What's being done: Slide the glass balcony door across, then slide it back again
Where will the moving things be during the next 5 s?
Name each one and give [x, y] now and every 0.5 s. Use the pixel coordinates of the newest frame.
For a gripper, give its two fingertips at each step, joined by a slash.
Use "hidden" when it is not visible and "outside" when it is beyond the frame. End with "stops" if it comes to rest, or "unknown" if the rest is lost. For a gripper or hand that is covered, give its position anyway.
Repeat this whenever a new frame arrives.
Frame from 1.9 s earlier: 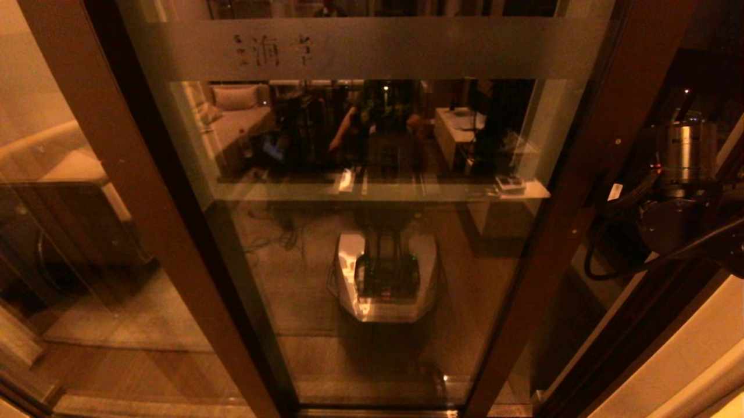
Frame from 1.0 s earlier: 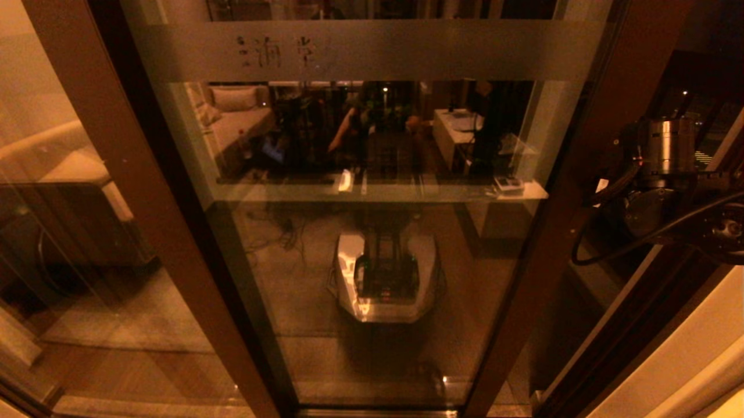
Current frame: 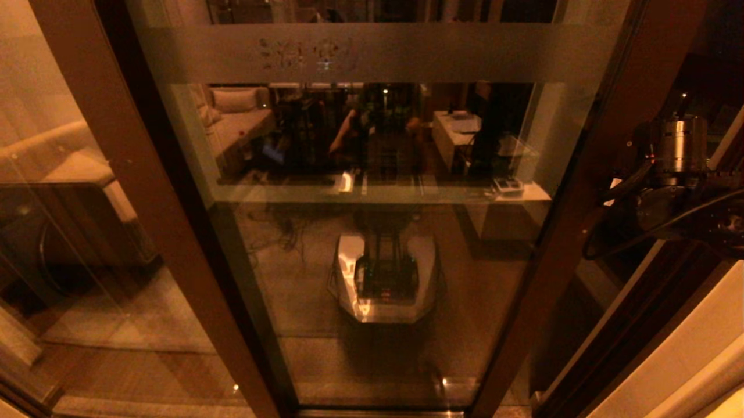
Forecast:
sliding glass door: [348, 194] [363, 194] [376, 194] [380, 194] [385, 194] [392, 193] stops
robot's right gripper: [676, 192]/[679, 192] [691, 193]/[694, 193] [700, 195]/[703, 195] [713, 194]/[716, 195] [722, 194]/[725, 194] [735, 196]/[738, 196] outside outside outside outside [728, 191]/[731, 192]

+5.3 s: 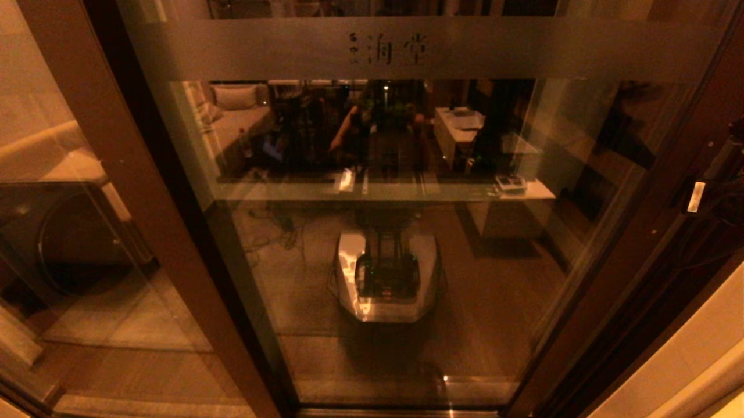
robot's right gripper: [723, 194]/[726, 194] [715, 189]/[718, 190] [708, 190]/[710, 190] [702, 188]/[705, 189] [704, 188]/[707, 188] [710, 186]/[713, 186] [716, 188]/[718, 189] [731, 189]/[733, 189] [731, 192]/[734, 192] [720, 191]/[723, 192] [706, 188]/[708, 188]

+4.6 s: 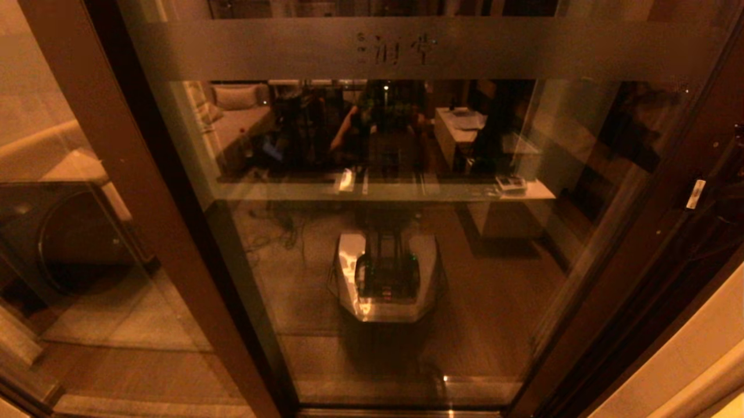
sliding glass door: [401, 193] [401, 193] [401, 193] [401, 193] [401, 193] [402, 193] [408, 193] [414, 194] [420, 194] [427, 194] [431, 194]
robot's right gripper: [713, 190]/[716, 191] [707, 187]/[709, 188] [715, 189]/[717, 189] [710, 191]/[712, 191] [706, 190]/[709, 190] [704, 190]/[706, 191] [711, 190]/[713, 190] [719, 188]/[722, 188] [732, 186]/[734, 187] stops

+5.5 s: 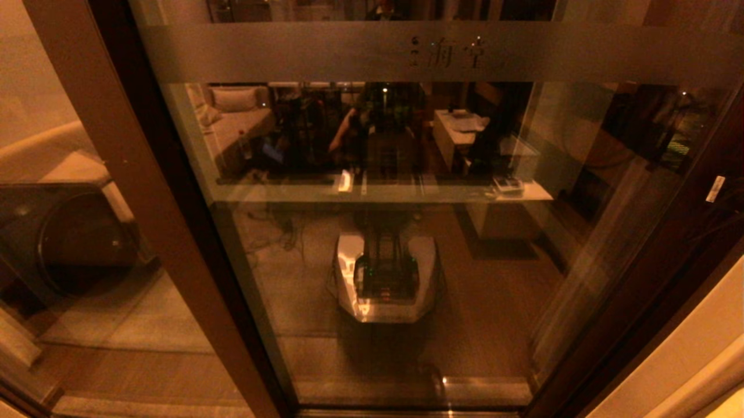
robot's right gripper: [738, 190]/[740, 190] [741, 190]/[743, 190] [741, 190]/[743, 191] outside outside outside outside outside outside outside outside

